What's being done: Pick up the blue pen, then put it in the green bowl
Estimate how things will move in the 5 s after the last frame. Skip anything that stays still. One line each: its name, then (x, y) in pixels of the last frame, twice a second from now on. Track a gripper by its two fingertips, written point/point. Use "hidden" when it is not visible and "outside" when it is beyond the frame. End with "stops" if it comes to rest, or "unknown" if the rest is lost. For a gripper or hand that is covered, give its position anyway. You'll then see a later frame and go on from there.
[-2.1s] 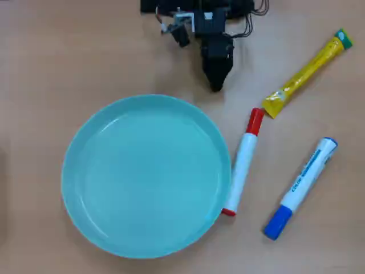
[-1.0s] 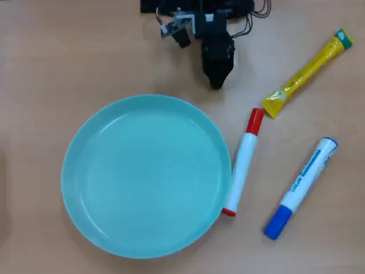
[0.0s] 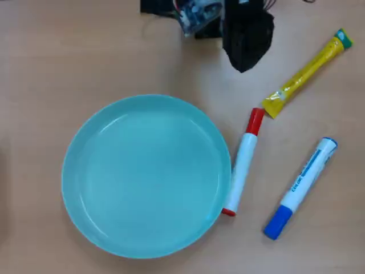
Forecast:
white marker pen with blue cap: (301, 188) (301, 188) (301, 188) (301, 188) (301, 188) (301, 188) (301, 188) (302, 189) (301, 185) (304, 176) (321, 156)
gripper: (245, 75)/(245, 75) (285, 96)/(282, 94) (322, 137)/(311, 133) (338, 165)/(308, 151) (344, 181)/(307, 165) (346, 189)/(309, 174) (345, 191)/(309, 176) (324, 185)/(311, 180) (320, 181)/(307, 175) (320, 175)/(309, 169) (343, 158)/(330, 152)

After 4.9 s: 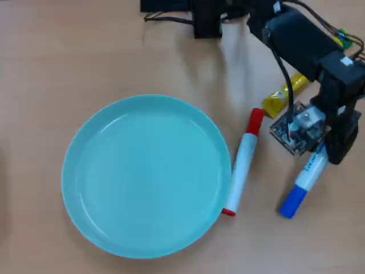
white marker pen with blue cap: (318, 162) (335, 133) (294, 114) (253, 94) (205, 97) (174, 119) (156, 143) (149, 154) (149, 159) (149, 161) (149, 162)
gripper: (338, 162)/(325, 155) (357, 136)/(342, 132) (323, 117)/(312, 111) (267, 99)/(263, 93) (210, 112)/(213, 105) (171, 136)/(178, 129) (155, 155)/(162, 149) (151, 167)/(157, 160) (154, 175)/(159, 167) (149, 184)/(157, 170) (148, 192)/(166, 165)

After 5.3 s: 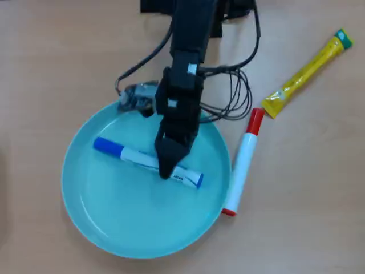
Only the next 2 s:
gripper: (166, 180)/(181, 151) (191, 136)/(201, 111) (211, 101)/(214, 78) (210, 97)/(212, 79) (209, 95)/(211, 84)

